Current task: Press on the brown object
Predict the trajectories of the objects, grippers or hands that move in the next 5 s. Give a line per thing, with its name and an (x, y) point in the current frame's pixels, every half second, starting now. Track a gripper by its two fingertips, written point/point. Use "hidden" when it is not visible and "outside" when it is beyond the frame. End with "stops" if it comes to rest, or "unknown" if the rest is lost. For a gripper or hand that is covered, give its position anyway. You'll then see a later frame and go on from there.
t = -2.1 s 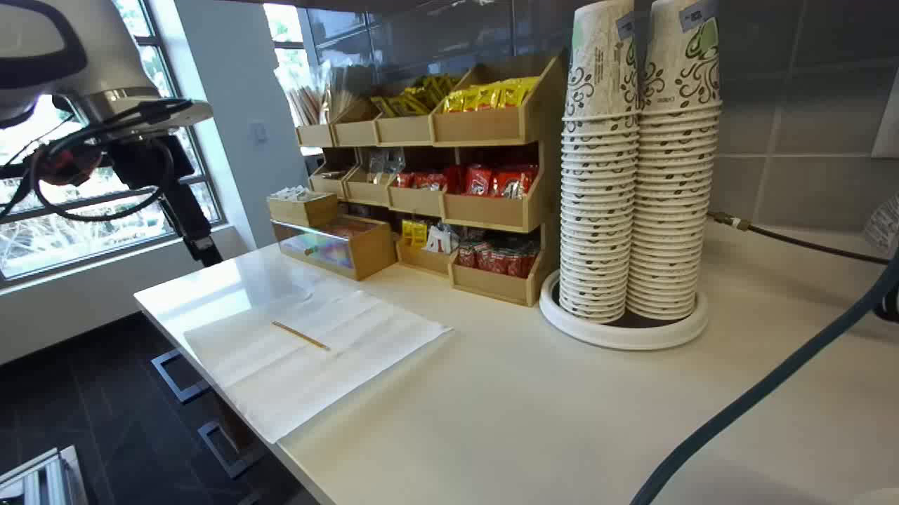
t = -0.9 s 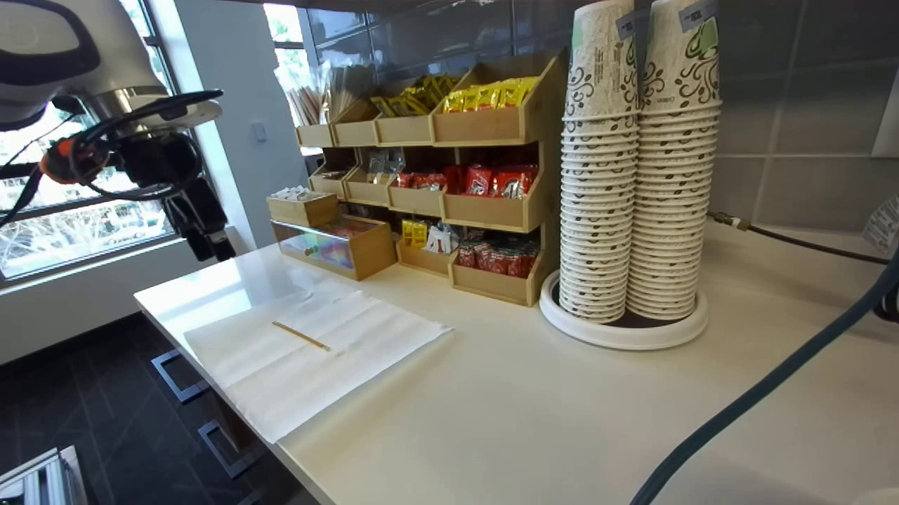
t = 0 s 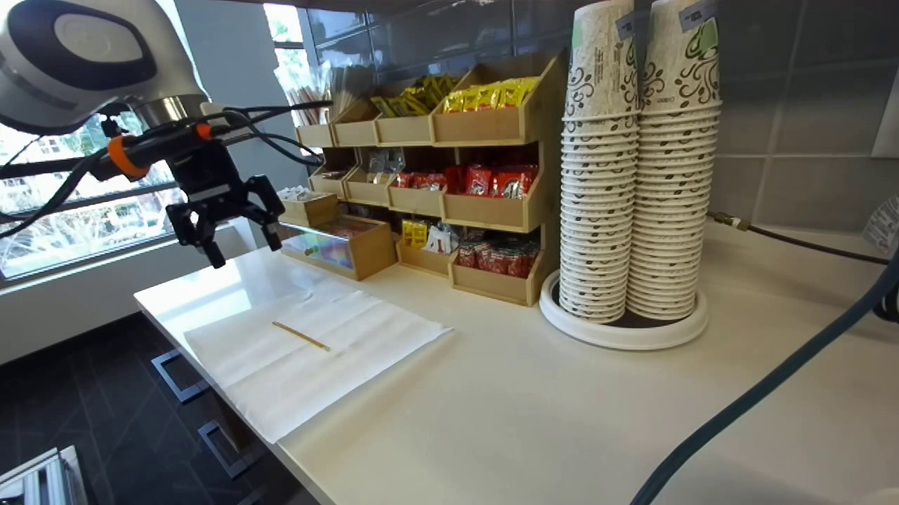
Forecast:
gripper: (276, 249)/(225, 266) (288, 262)/(230, 283) (295, 266)/(238, 289) (303, 272)/(246, 295) (298, 285)/(246, 306) (295, 299)/(271, 310) (292, 312)/(291, 312) (297, 322)/(296, 322) (303, 328)/(303, 328) (310, 335)/(309, 335) (314, 337)/(313, 337)

